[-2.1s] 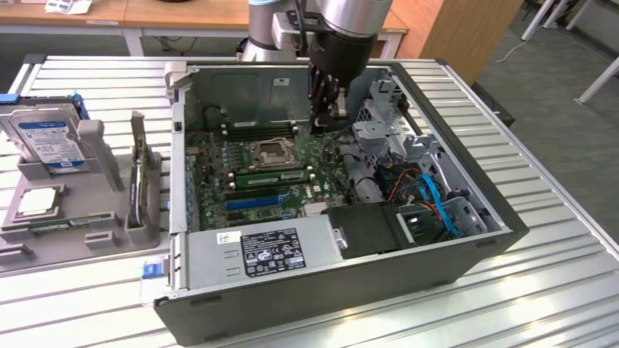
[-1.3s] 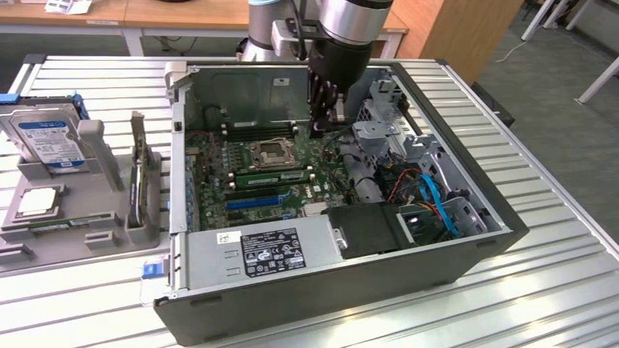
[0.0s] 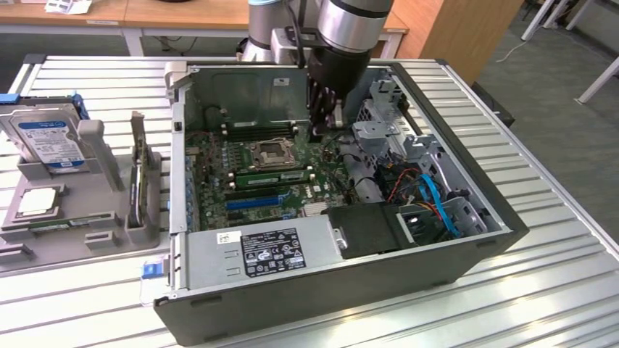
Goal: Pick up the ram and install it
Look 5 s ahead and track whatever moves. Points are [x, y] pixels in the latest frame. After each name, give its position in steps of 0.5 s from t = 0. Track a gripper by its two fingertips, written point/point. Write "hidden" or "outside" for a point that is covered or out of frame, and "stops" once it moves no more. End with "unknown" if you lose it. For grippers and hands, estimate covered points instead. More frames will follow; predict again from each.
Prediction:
black robot gripper: [312, 141]/[316, 142] [312, 143]/[316, 144] [311, 145]/[315, 146] [311, 146]/[315, 147] [311, 148]/[315, 149] [310, 150]/[314, 151] [310, 151]/[314, 152] [310, 153]/[314, 154] stops

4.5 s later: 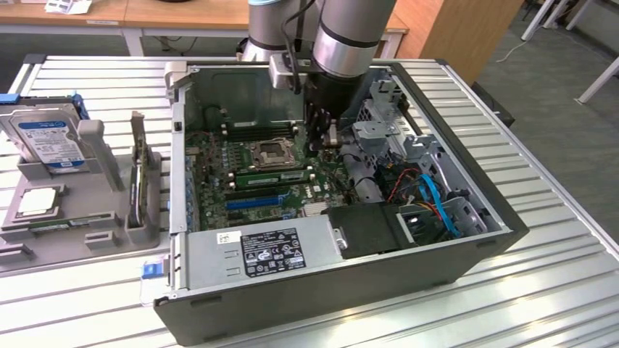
black robot gripper: [309, 156]/[313, 157] [309, 157]/[313, 158] [308, 159]/[312, 160] [308, 160]/[311, 161] [307, 163]/[311, 164] [307, 164]/[310, 165] stops

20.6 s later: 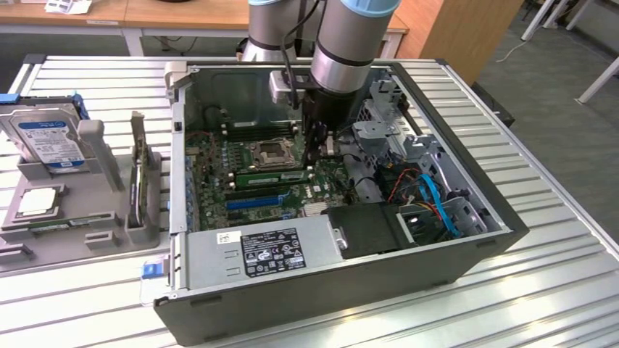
black robot gripper: [307, 165]/[310, 166] [306, 165]/[310, 166] [305, 165]/[309, 166] [304, 165]/[308, 166] [303, 165]/[307, 166] [302, 165]/[306, 166] [300, 165]/[304, 166] [299, 165]/[303, 166] [297, 165]/[301, 166] [294, 165]/[298, 166] [292, 165]/[296, 166]

